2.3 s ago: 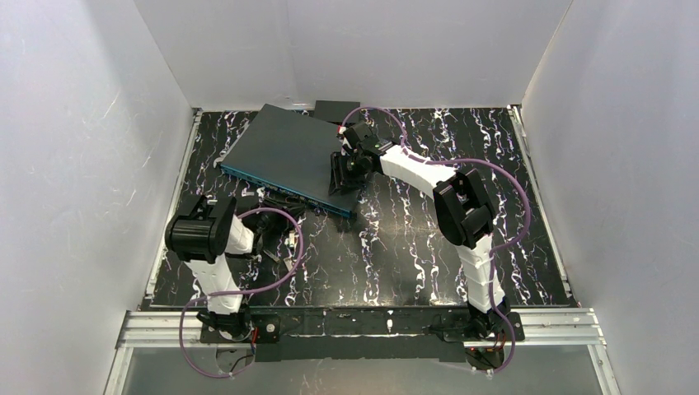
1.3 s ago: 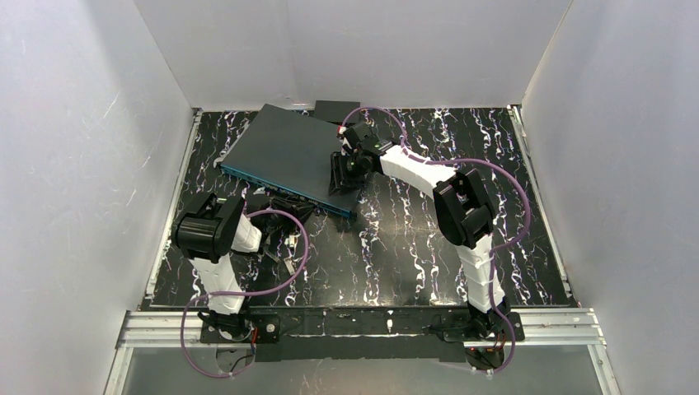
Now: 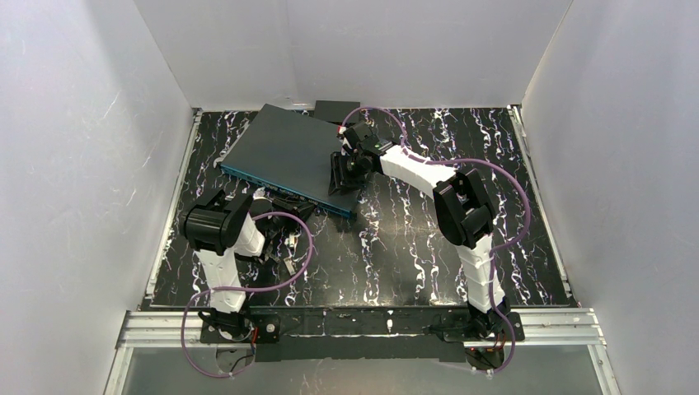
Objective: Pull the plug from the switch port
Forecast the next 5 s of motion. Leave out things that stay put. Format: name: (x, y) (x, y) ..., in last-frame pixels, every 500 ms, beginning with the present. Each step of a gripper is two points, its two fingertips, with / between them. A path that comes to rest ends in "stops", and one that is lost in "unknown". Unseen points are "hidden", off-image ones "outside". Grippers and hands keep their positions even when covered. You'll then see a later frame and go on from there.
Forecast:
left gripper: (315, 205)/(312, 211) (314, 205)/(312, 211) (309, 206)/(307, 212) (309, 205)/(307, 210) (310, 203)/(308, 208) (310, 202)/(308, 208) (310, 202)/(308, 207) (304, 207)/(301, 212) (299, 209)/(297, 214) (301, 203)/(299, 208) (303, 200)/(300, 205)

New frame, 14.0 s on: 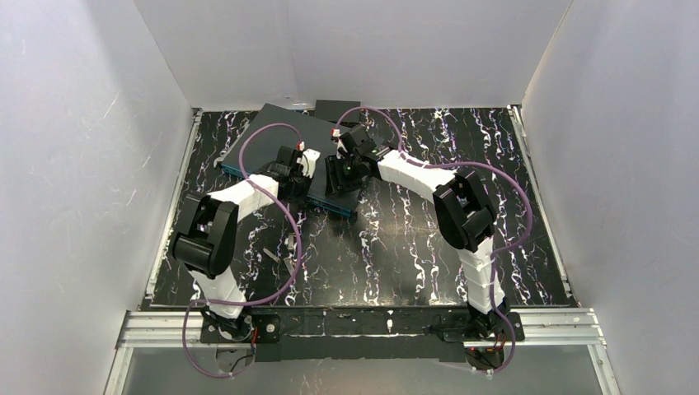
left gripper: (305, 205)/(296, 205) (305, 206)/(297, 207) (306, 208)/(297, 209) (300, 205)/(291, 209) (286, 192)/(274, 201) (285, 196)/(275, 204) (283, 200)/(275, 208) (290, 200)/(283, 207) (297, 199)/(293, 205) (300, 198)/(296, 204) (301, 197)/(298, 203)

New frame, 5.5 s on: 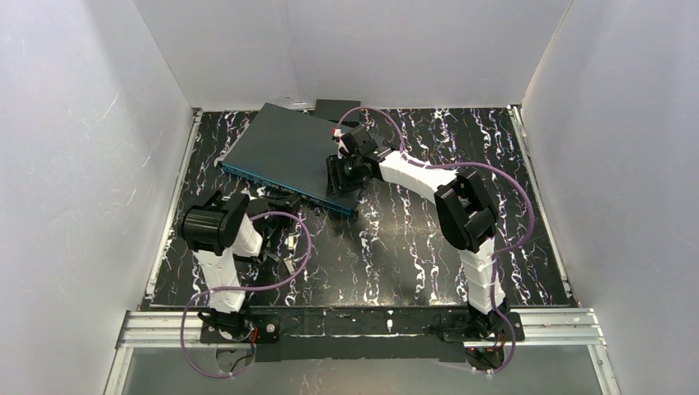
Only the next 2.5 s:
left gripper: (300, 197)/(298, 204) (292, 185)/(287, 198) (284, 173)/(276, 191) (273, 180)/(262, 194) (262, 200)/(251, 210) (270, 212)/(256, 216)
right gripper: (329, 194)/(340, 193) (332, 197)/(344, 196) (335, 200)/(348, 199) (411, 183)/(426, 197) (453, 209)/(477, 219) (452, 220)/(473, 228)

